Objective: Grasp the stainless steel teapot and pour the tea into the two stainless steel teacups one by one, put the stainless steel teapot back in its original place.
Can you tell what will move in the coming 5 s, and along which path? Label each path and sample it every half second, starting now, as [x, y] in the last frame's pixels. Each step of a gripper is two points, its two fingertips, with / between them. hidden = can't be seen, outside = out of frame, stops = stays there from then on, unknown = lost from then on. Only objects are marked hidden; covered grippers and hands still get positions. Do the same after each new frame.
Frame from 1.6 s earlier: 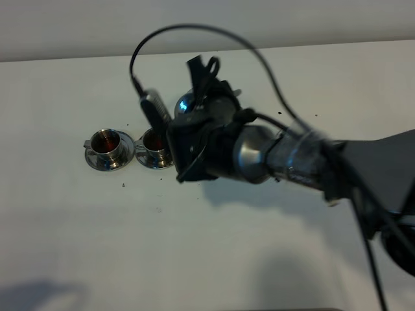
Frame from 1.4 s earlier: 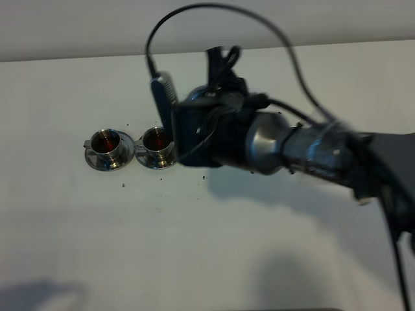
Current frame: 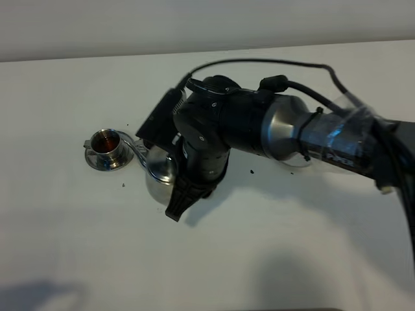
stainless steel teapot: [165, 174] [217, 163] [274, 138] [298, 129] [298, 133] [301, 134] [299, 134] [297, 134] stops
black robot gripper: [187, 200]/[196, 192] [238, 192]/[248, 185] [292, 168]/[302, 162] [312, 157]/[322, 152] [312, 161]/[321, 157] [315, 162]/[325, 157] [315, 164]/[332, 156] [315, 167]/[340, 154] [319, 172]/[352, 155] [363, 201]/[396, 180] outside

